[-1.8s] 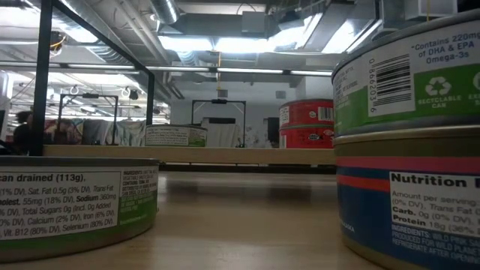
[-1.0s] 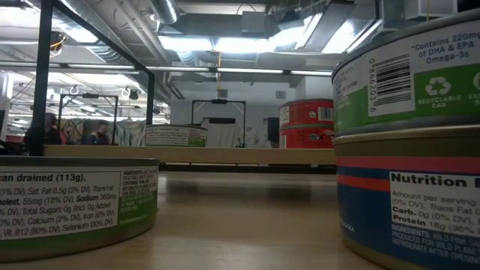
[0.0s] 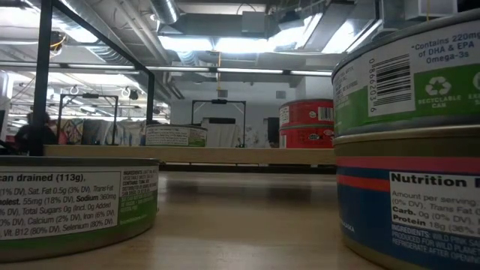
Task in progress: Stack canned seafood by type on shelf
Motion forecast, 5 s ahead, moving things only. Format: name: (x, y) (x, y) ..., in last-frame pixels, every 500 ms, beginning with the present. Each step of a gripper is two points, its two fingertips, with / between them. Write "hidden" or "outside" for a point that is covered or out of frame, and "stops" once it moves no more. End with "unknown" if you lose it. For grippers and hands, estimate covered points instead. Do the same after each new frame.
green and white tuna can: (416, 79) (416, 79) (413, 75) (414, 71) (416, 68) (417, 66) (417, 66) (417, 65) (416, 63) (416, 61) (417, 58)
left gripper: outside outside outside outside outside outside outside outside (295, 116)/(356, 34) (317, 99)/(375, 17) (345, 91)/(391, 10)

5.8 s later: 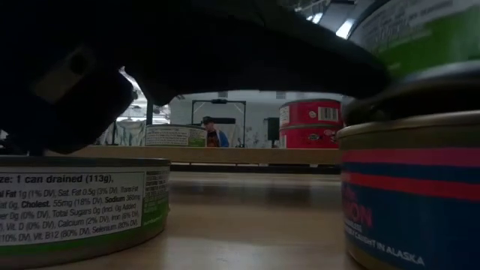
green and white tuna can: (420, 54) (420, 53) (420, 53) (416, 55) (415, 54) (416, 54) (416, 53) (417, 52) (424, 51) (426, 50) (428, 48)
left gripper: (389, 79)/(416, 0) (387, 67)/(413, 0) (386, 54)/(409, 0) (386, 25)/(412, 0) (359, 61)/(389, 0) (348, 90)/(382, 5) (356, 99)/(386, 12) (364, 107)/(390, 19) (387, 92)/(413, 8) (397, 72)/(424, 3) (410, 50)/(437, 0)

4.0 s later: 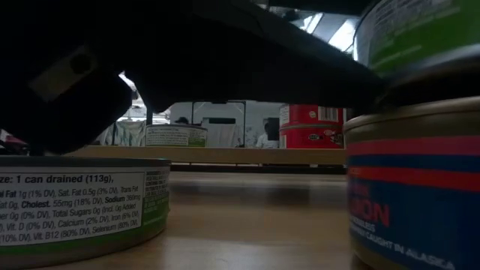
green and white tuna can: (424, 51) (426, 50) (428, 48) (429, 44) (428, 43) (421, 39) (390, 26) (353, 11) (285, 18) (241, 56) (226, 75)
blue and pink salmon can: (421, 188) (423, 189) (419, 190) (407, 189) stops
left gripper: (387, 92)/(413, 8) (397, 72)/(424, 3) (410, 50)/(437, 0) (428, 24)/(451, 0) (435, 10)/(457, 0) (411, 2)/(433, 0) (368, 0)/(388, 0) (321, 0)/(340, 0) (263, 9)/(267, 0) (228, 49)/(227, 26) (217, 70)/(215, 46)

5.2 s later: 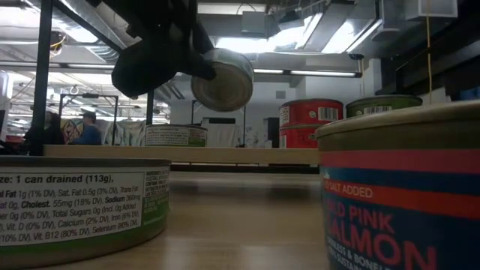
green and white tuna can: (223, 79) (223, 82) (210, 82) (196, 88) (190, 102) (183, 101) (178, 102) (176, 103) (177, 109) (178, 111) (181, 115)
left gripper: (215, 74)/(212, 51) (216, 75)/(213, 52) (203, 71)/(202, 49) (190, 76)/(190, 55) (184, 93)/(186, 70) (176, 94)/(179, 71) (169, 101)/(173, 74) (168, 106)/(172, 77) (162, 119)/(172, 92) (162, 123)/(173, 97) (161, 123)/(174, 102)

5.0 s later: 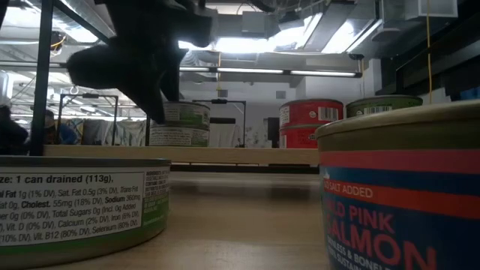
blue and pink salmon can: (407, 192) (407, 192) (407, 192) (407, 192) (407, 192) (407, 192) (407, 192) (407, 192) (407, 192) (407, 192) (397, 178)
left gripper: (161, 123)/(174, 102) (158, 86)/(176, 70) outside outside outside outside (49, 85)/(34, 71) (31, 106)/(13, 92) (18, 118)/(0, 112) (11, 159)/(0, 150) (8, 162)/(8, 153)
right gripper: outside outside outside outside outside outside outside outside (214, 4)/(255, 9) (176, 19)/(217, 52) (174, 56)/(212, 95)

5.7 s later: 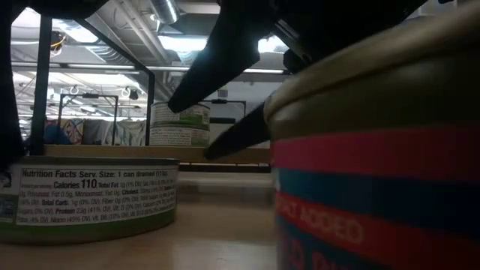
green and white tuna can: (81, 199) (87, 174) (94, 164) (93, 165) (95, 161) (106, 157) (105, 144) (103, 144) (102, 156) (108, 191) (113, 219)
left gripper: (4, 167)/(19, 156) (20, 142)/(44, 135) (38, 132)/(63, 125) (50, 132)/(73, 124) (69, 122)/(88, 115) (93, 115)/(109, 108) (112, 80)/(134, 81) (124, 49)/(142, 47) (132, 25)/(145, 18) outside outside
right gripper: (171, 108)/(206, 155) (180, 118)/(214, 162) (183, 121)/(214, 162) (183, 121)/(212, 160) (187, 119)/(212, 156) (190, 116)/(213, 153) (198, 102)/(221, 142) (200, 99)/(222, 139) (199, 99)/(220, 139) (199, 101)/(222, 141) (199, 102)/(223, 143)

